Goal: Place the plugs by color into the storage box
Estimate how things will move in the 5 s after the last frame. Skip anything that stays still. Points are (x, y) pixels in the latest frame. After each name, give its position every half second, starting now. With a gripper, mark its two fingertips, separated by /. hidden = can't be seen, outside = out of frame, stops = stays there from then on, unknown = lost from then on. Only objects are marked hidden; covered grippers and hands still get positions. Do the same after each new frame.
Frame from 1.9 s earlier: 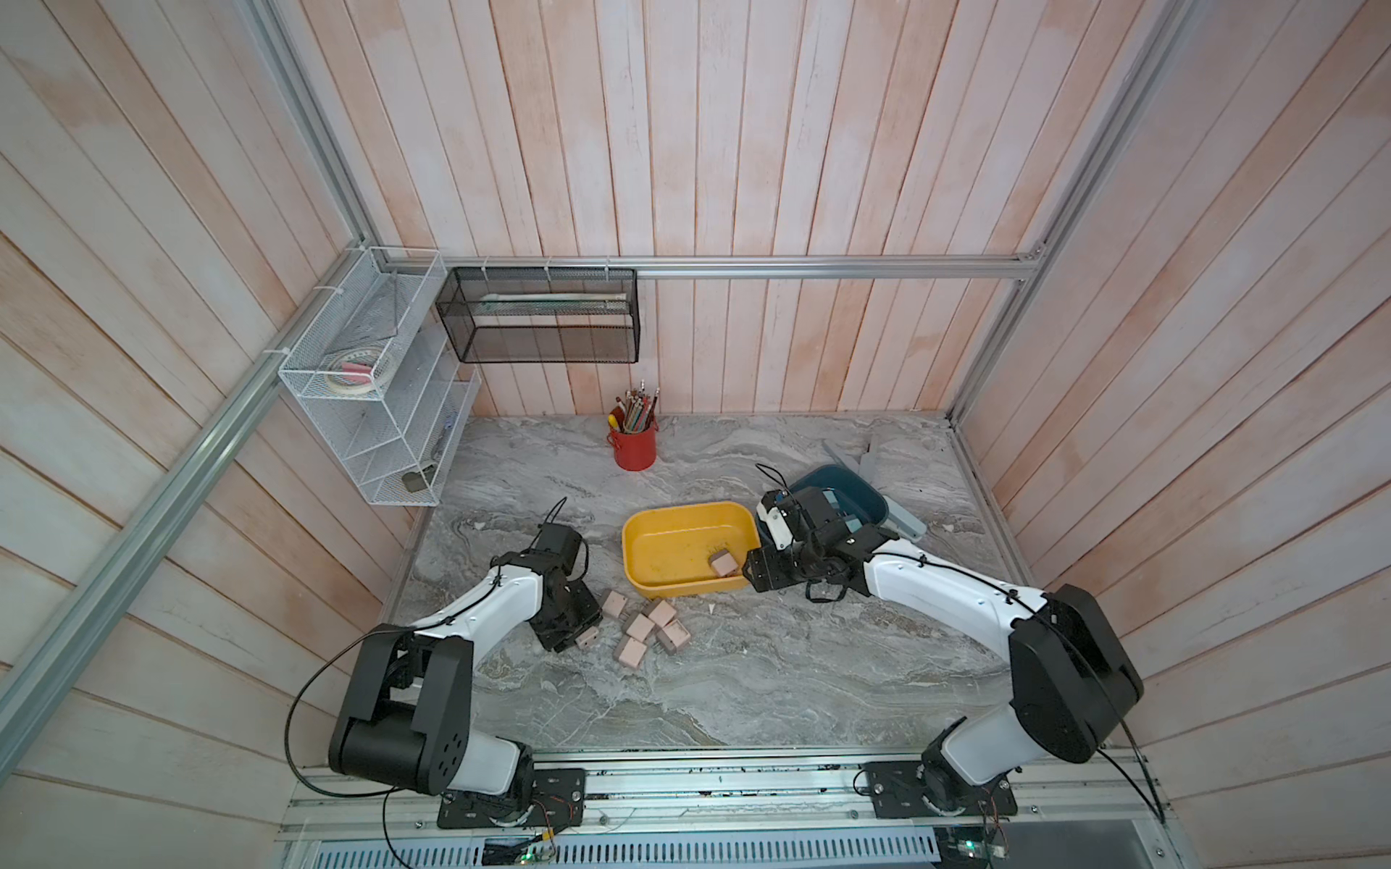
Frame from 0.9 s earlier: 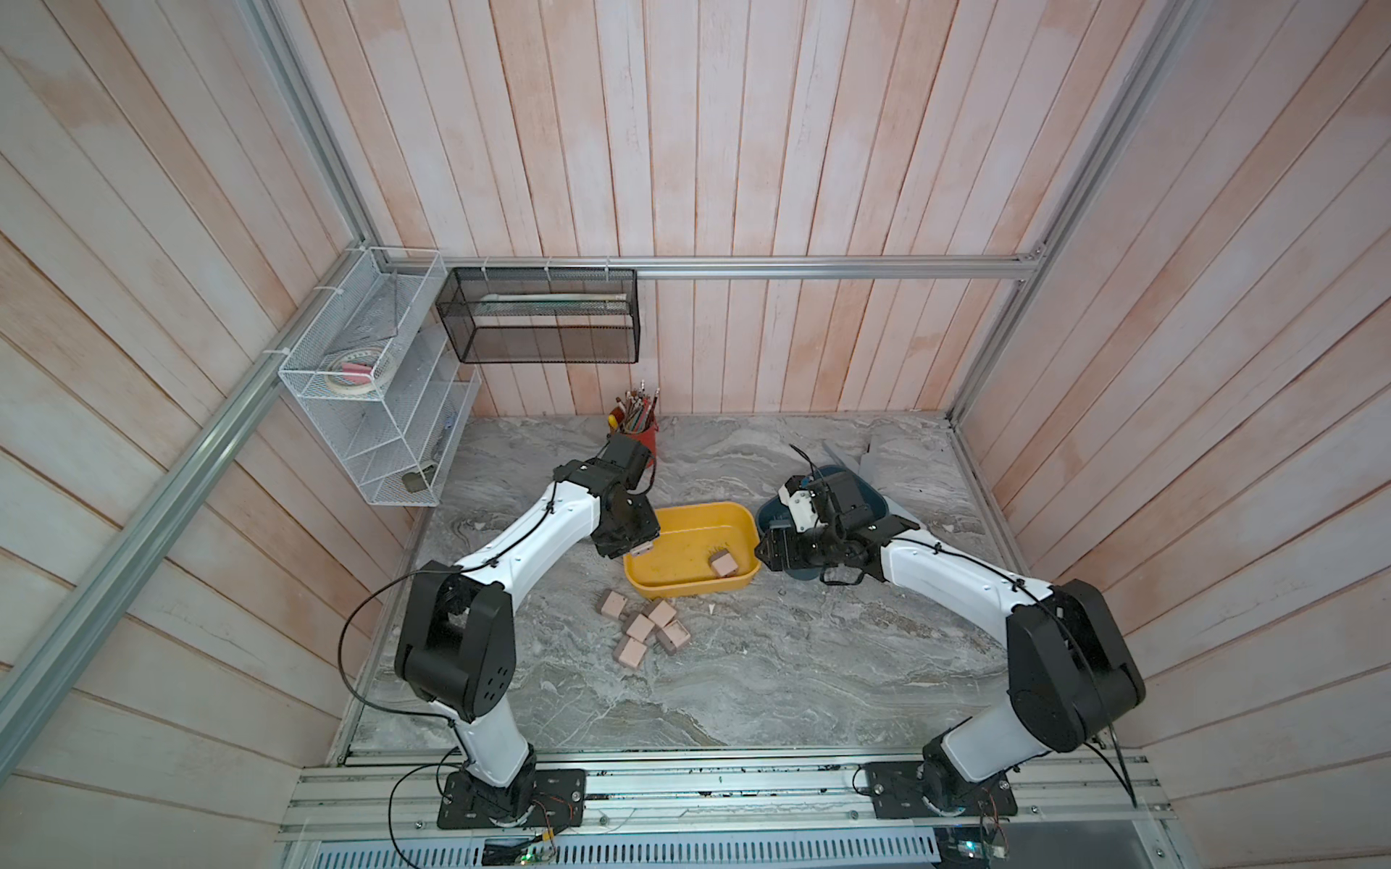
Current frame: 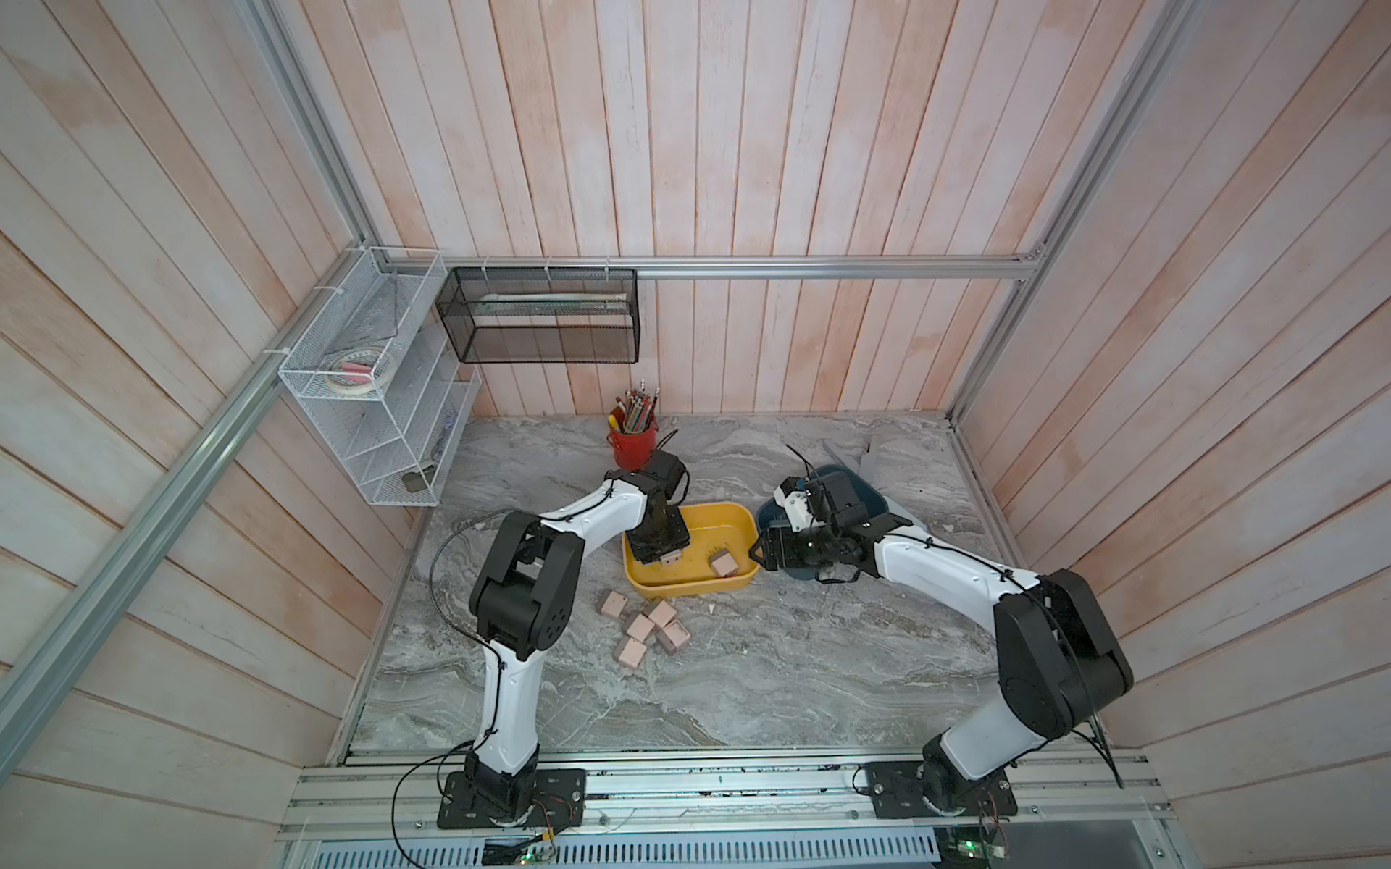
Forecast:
pink plug: (613, 604) (613, 604) (613, 604) (613, 604) (613, 604) (612, 605) (603, 610) (602, 544) (649, 533) (656, 543) (653, 556)
robot's left gripper: (660, 556)/(682, 547) (656, 546)/(688, 533) (589, 524)/(623, 502) (586, 625)/(619, 601) (598, 620)/(627, 597) (601, 609)/(623, 593) (591, 615)/(611, 600) (587, 545)/(608, 531) (634, 525)/(656, 514) (639, 568)/(661, 559) (640, 571)/(663, 561)

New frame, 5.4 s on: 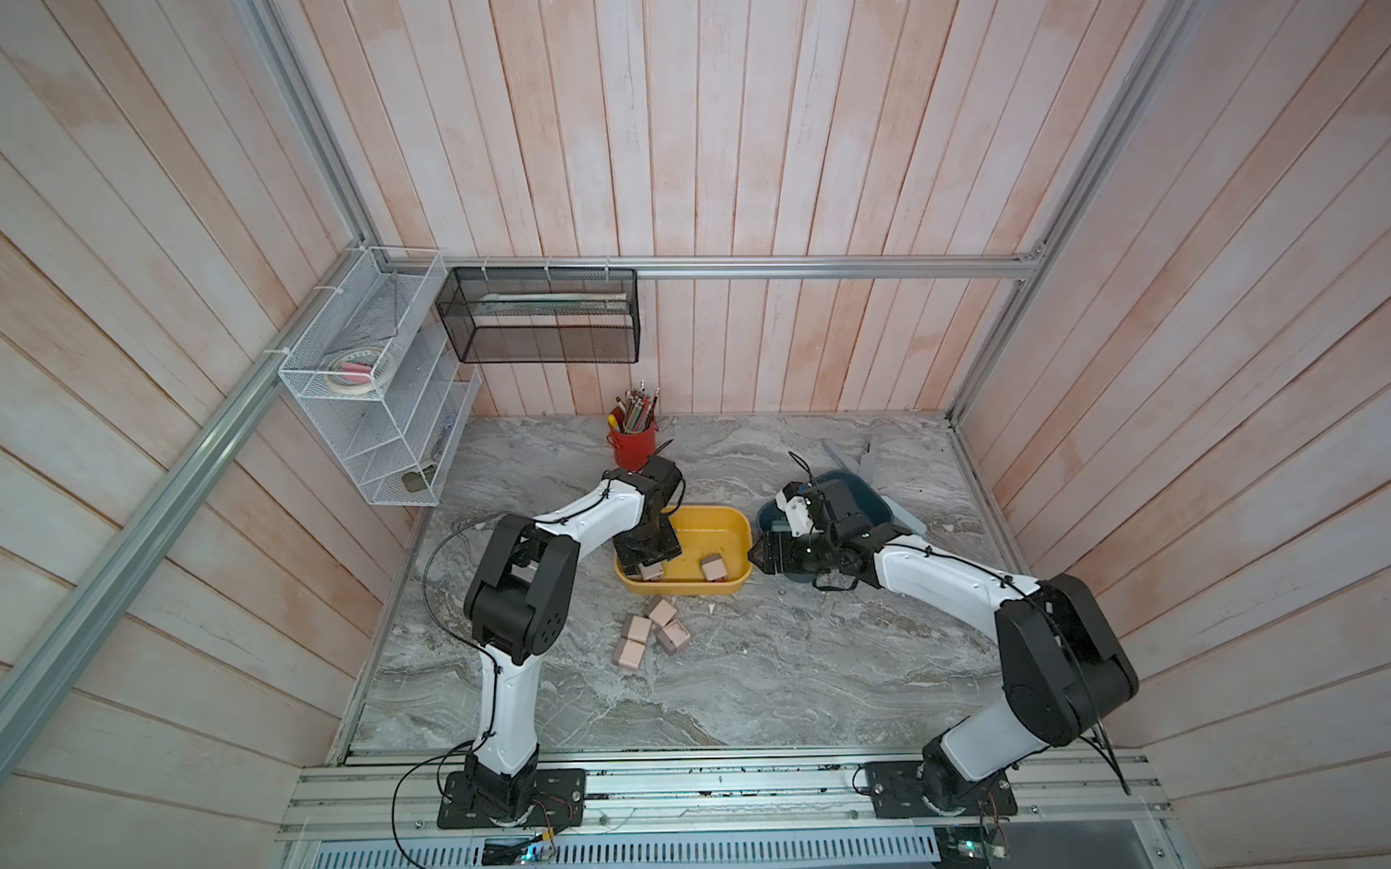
pink plug: (676, 634) (676, 634) (676, 634) (676, 634) hidden hidden (745, 663) hidden hidden hidden (724, 526)
robot's left gripper: (639, 570)/(668, 558) (624, 542)/(659, 526) (579, 613)/(614, 593) (558, 663)/(594, 639) (558, 660)/(595, 637) (561, 660)/(598, 637) (570, 655)/(605, 632) (573, 655)/(609, 633) stops
robot's right gripper: (749, 556)/(781, 557) (740, 557)/(772, 555) (689, 608)/(725, 601) (663, 622)/(702, 631) (688, 638)/(728, 649) (747, 659)/(790, 672) (746, 644)/(777, 685) (743, 655)/(758, 682) (745, 657)/(757, 680) (735, 562)/(747, 585) (721, 524)/(736, 541)

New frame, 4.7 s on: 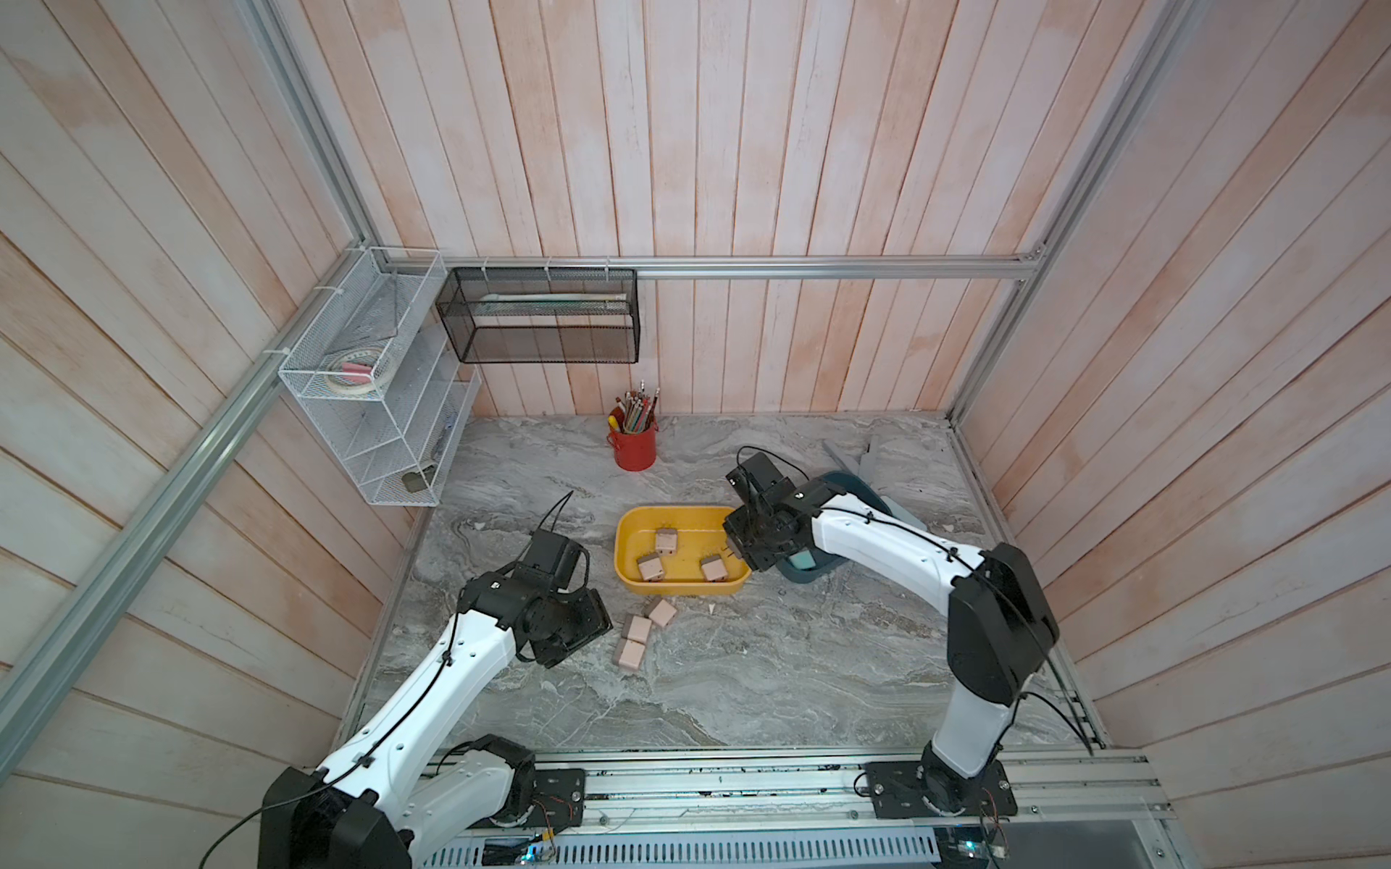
robot's left gripper: (576, 646)/(610, 624) (572, 643)/(607, 622) (570, 640)/(606, 620) (571, 639)/(607, 620) (572, 637)/(608, 619) (572, 636)/(608, 618) (567, 618)/(603, 599) (546, 640)/(582, 618) (539, 663)/(576, 641) stops
robot's right gripper: (730, 536)/(744, 556) (714, 519)/(731, 534) (705, 524)/(721, 536) (694, 528)/(712, 539) (696, 530)/(718, 542) (689, 527)/(723, 542) (656, 506)/(701, 512) (650, 631)/(694, 625) (663, 627)/(700, 619) (658, 624)/(693, 610) (653, 613)/(687, 596)

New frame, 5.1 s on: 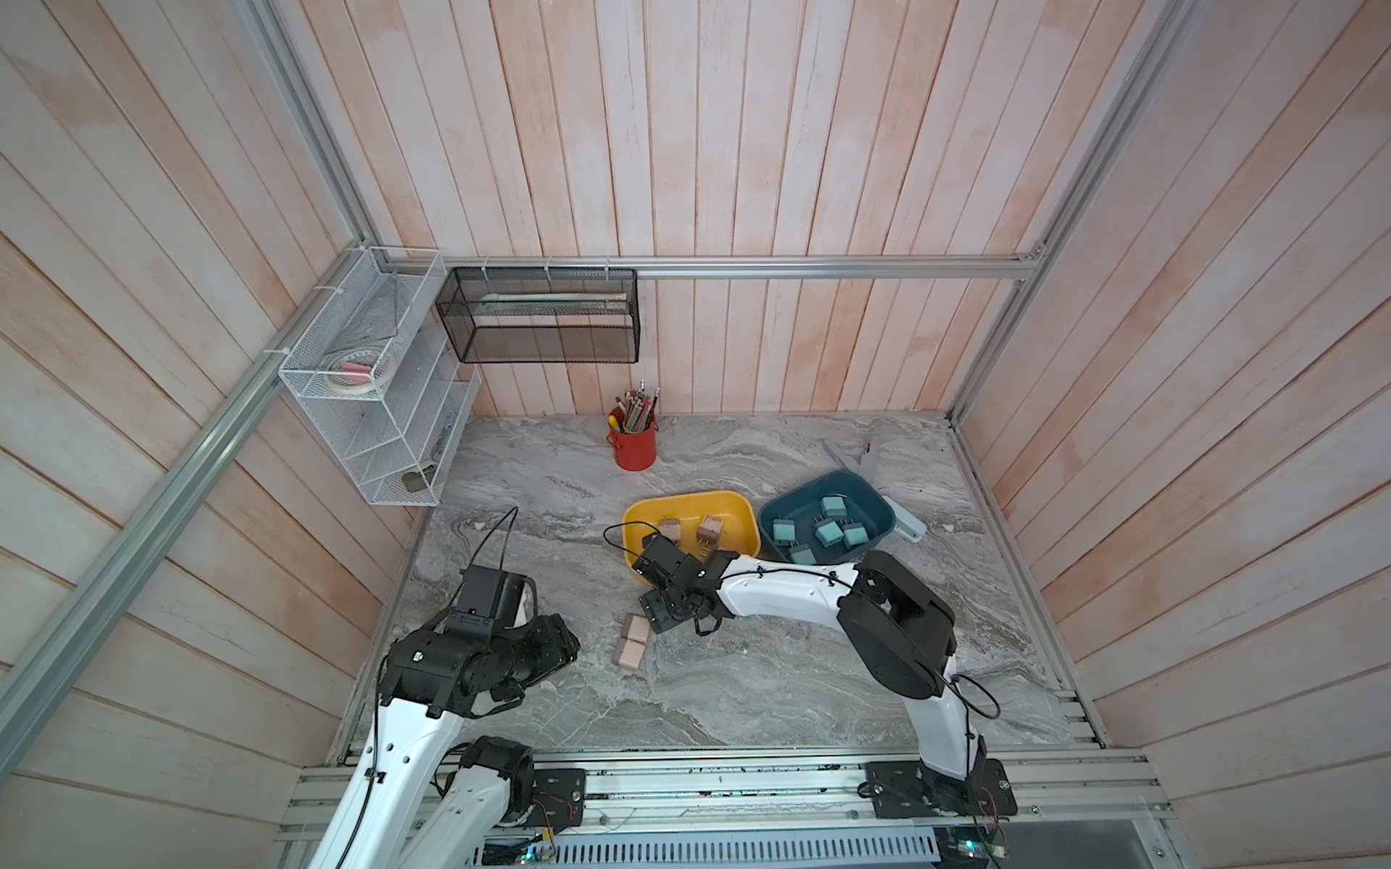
robot's right gripper: (651, 612)/(685, 594) (637, 621)/(668, 600) (638, 622)/(672, 601) (640, 617)/(660, 605) (629, 568)/(649, 558) (671, 522)/(690, 517) (672, 549)/(690, 544) (673, 549)/(700, 543) (631, 537)/(668, 521) (615, 652)/(650, 631) (616, 659)/(650, 638)

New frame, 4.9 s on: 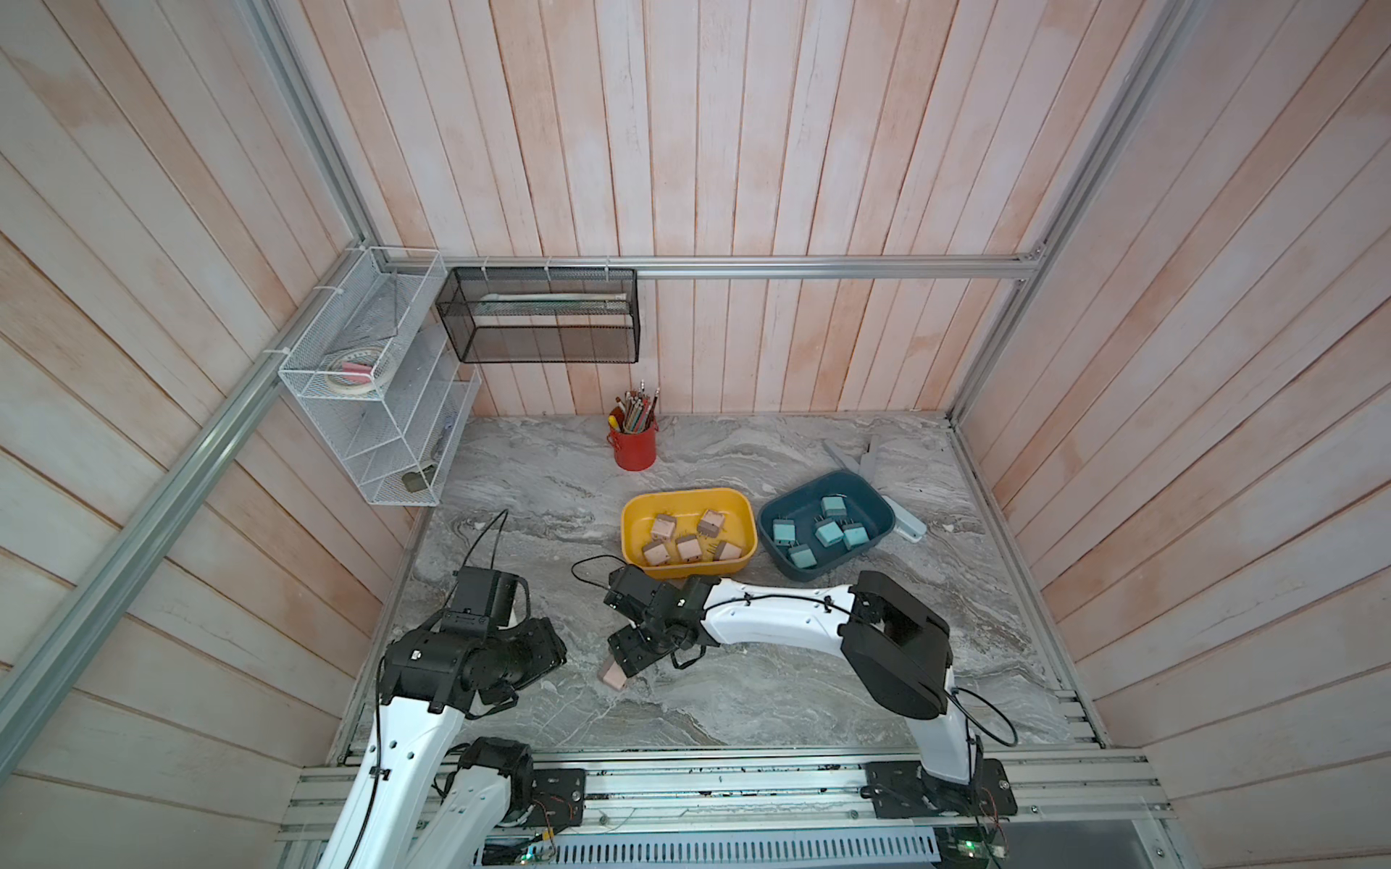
robot's left gripper: (528, 672)/(565, 649) (527, 673)/(564, 651) (528, 675)/(565, 652) (533, 671)/(568, 649) (539, 660)/(573, 637) (540, 657)/(574, 635) (541, 654)/(576, 633) (541, 654)/(576, 633) (538, 635)/(573, 614) (519, 645)/(554, 621) (520, 659)/(555, 635)
robot's right gripper: (617, 660)/(652, 639) (625, 646)/(656, 627) (624, 644)/(649, 626) (636, 634)/(654, 622) (682, 498)/(702, 493) (687, 504)/(705, 500) (667, 508)/(685, 504) (675, 529)/(698, 524) (639, 521)/(679, 509) (596, 671)/(635, 644) (600, 685)/(635, 662)

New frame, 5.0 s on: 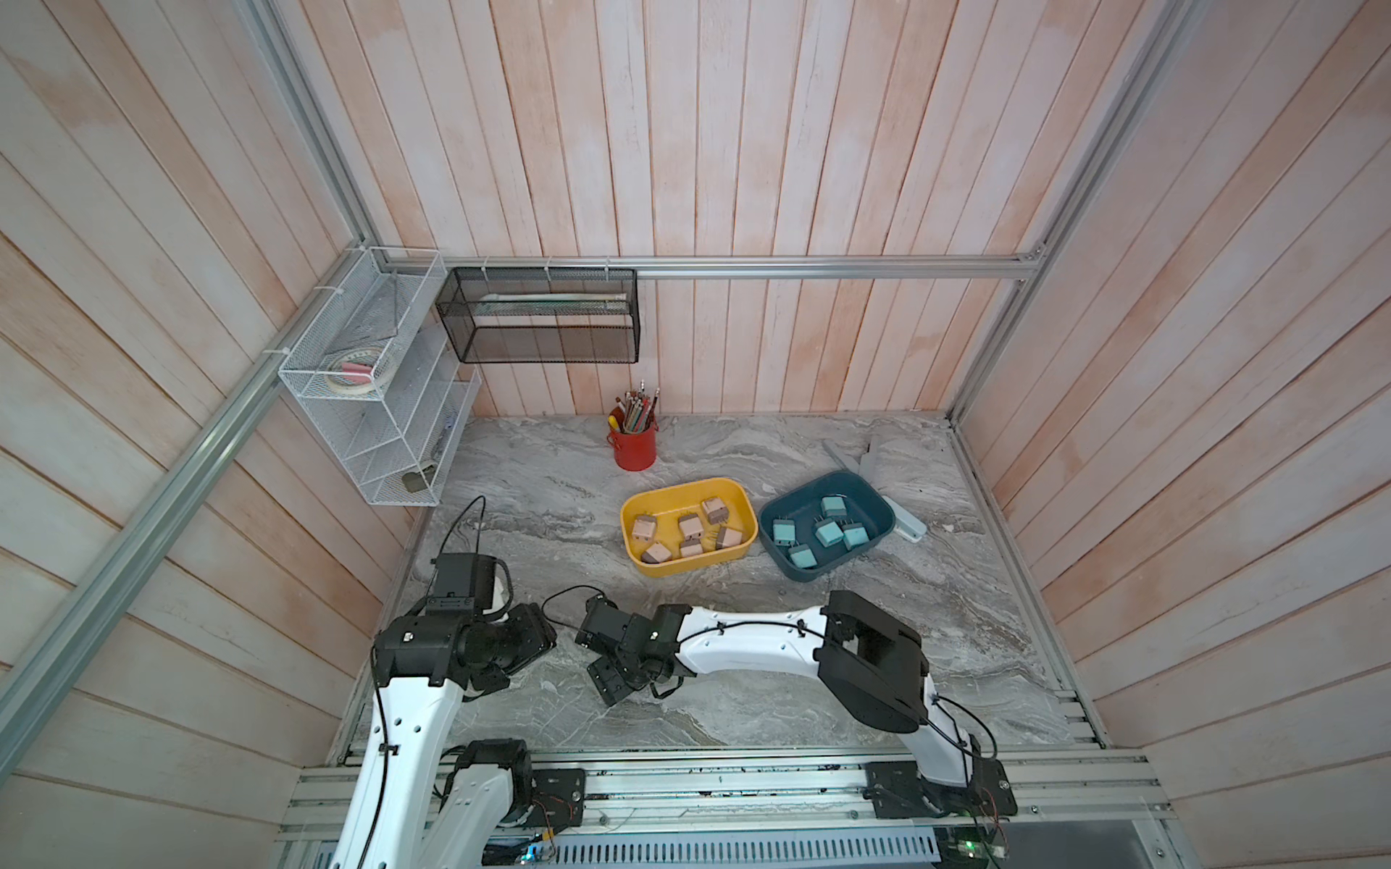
robot's left gripper: (520, 659)/(555, 635) (522, 664)/(558, 639) (525, 658)/(560, 634) (526, 658)/(560, 634) (527, 661)/(561, 637) (528, 648)/(561, 624) (522, 619)/(553, 590) (519, 588)/(562, 556) (492, 568)/(541, 545) (504, 541)/(555, 532) (511, 525)/(563, 523)
robot's right gripper: (600, 685)/(635, 662) (613, 678)/(634, 665) (646, 581)/(667, 574) (685, 513)/(705, 510) (658, 533)/(677, 528) (654, 534)/(695, 526) (668, 535)/(716, 528) (721, 558)/(772, 555) (748, 561)/(799, 557) (875, 521)/(928, 532) (870, 496)/(922, 501)

